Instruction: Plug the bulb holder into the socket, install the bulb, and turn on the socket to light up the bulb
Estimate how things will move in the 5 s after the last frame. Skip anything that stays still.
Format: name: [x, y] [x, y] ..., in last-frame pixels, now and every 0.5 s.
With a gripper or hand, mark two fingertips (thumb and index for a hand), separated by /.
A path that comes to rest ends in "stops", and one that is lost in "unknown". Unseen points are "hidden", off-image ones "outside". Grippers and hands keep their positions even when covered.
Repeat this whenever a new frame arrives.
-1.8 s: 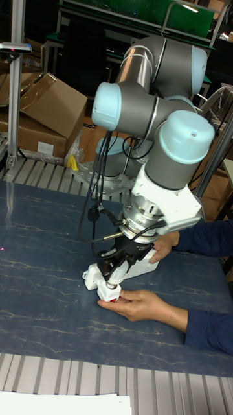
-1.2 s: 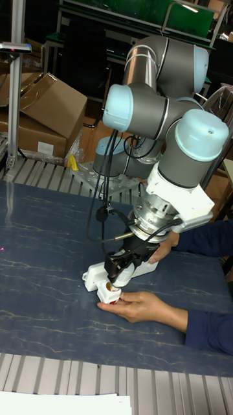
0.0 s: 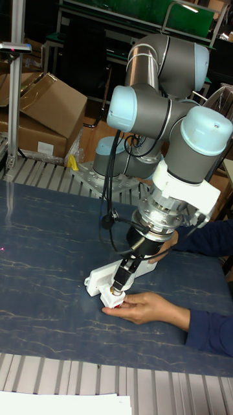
white light bulb: [123, 279] [122, 279] [121, 278] [120, 278] [119, 279] [119, 280] [119, 280] [118, 279] [116, 279] [116, 278] [115, 278]
black two-finger gripper: [117, 289]/[126, 274] [117, 289]/[124, 273] [118, 289]/[123, 272] [118, 289]/[122, 273] [117, 291]/[121, 274] [117, 292]/[120, 276] [116, 292]/[120, 276] [115, 292]/[119, 275] [113, 291]/[118, 274] [112, 290]/[117, 274] [111, 289]/[117, 273]
hand on the left: [124, 298]/[102, 310] [124, 298]/[102, 309] [124, 298]/[102, 309] [124, 298]/[102, 309] [124, 298]/[102, 309] [124, 298]/[102, 308] [123, 297]/[102, 308] [123, 297]/[101, 307] [122, 296]/[101, 306] stops

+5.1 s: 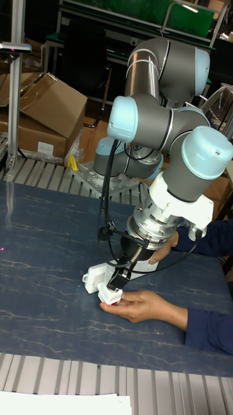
white light bulb: [115, 278] [117, 279] [119, 280] [119, 280] [119, 280] [120, 280] [121, 280] [122, 280] [122, 280] [121, 280] [120, 280]
black two-finger gripper: [111, 289]/[117, 273] [113, 290]/[121, 274] [114, 291]/[123, 276] [114, 291]/[124, 276] [113, 291]/[124, 276] [113, 291]/[125, 277] [113, 289]/[128, 277] [112, 288]/[130, 278] [111, 289]/[133, 278] [110, 289]/[137, 278] [109, 290]/[142, 277]

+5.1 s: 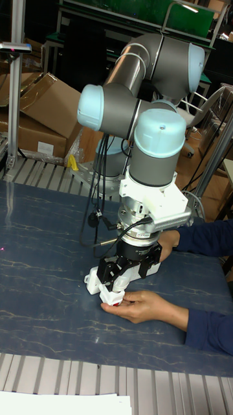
black two-finger gripper: [109, 290]/[143, 277] [114, 291]/[143, 276] [120, 293]/[143, 274] [127, 294]/[142, 272] [124, 293]/[135, 270] [121, 291]/[128, 268] [120, 290]/[125, 269] [122, 289]/[124, 271] [121, 288]/[125, 272] [119, 288]/[125, 271] [117, 286]/[127, 272]

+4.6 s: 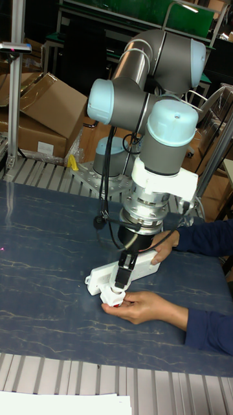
white light bulb: [120, 279] [121, 278] [121, 277] [121, 276] [121, 279] [121, 282] [122, 283] [122, 284] [122, 284] [122, 283] [122, 282]
black two-finger gripper: [119, 287]/[125, 271] [117, 286]/[127, 272] [115, 284]/[129, 272] [113, 282]/[131, 272] [111, 284]/[132, 278] [109, 287]/[132, 284] [110, 291]/[135, 289] [113, 297]/[141, 293] [116, 302]/[147, 296] [123, 297]/[145, 292] [132, 288]/[142, 286]
hand on the right: [152, 263]/[141, 251] [152, 263]/[142, 251] [152, 263]/[143, 251] [153, 262]/[143, 251] [153, 264]/[144, 252] [156, 265]/[146, 253] [157, 266]/[146, 253] [157, 266]/[146, 253] [156, 266]/[146, 253] [155, 266]/[145, 253] [154, 265]/[145, 253]

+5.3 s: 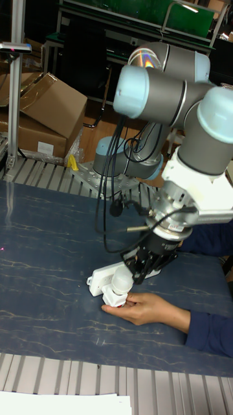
black two-finger gripper: [137, 283]/[140, 283] [139, 280]/[143, 280] [140, 279]/[143, 279] [136, 282]/[140, 282] [132, 285]/[139, 284] [125, 284]/[144, 281] [119, 284]/[149, 277] [115, 285]/[147, 278] [113, 287]/[144, 279] [111, 290]/[141, 281] [110, 292]/[139, 283]

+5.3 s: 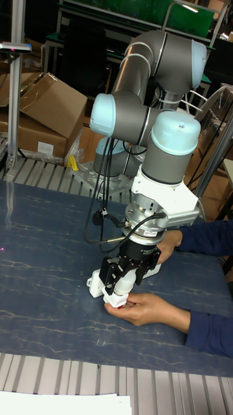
black two-finger gripper: [110, 294]/[138, 284] [110, 293]/[136, 283] [111, 292]/[134, 282] [112, 292]/[132, 282] [112, 292]/[132, 282] [112, 292]/[131, 282] [112, 291]/[132, 282] [111, 290]/[132, 282] [111, 288]/[132, 282] [110, 287]/[132, 283] [110, 286]/[133, 283]

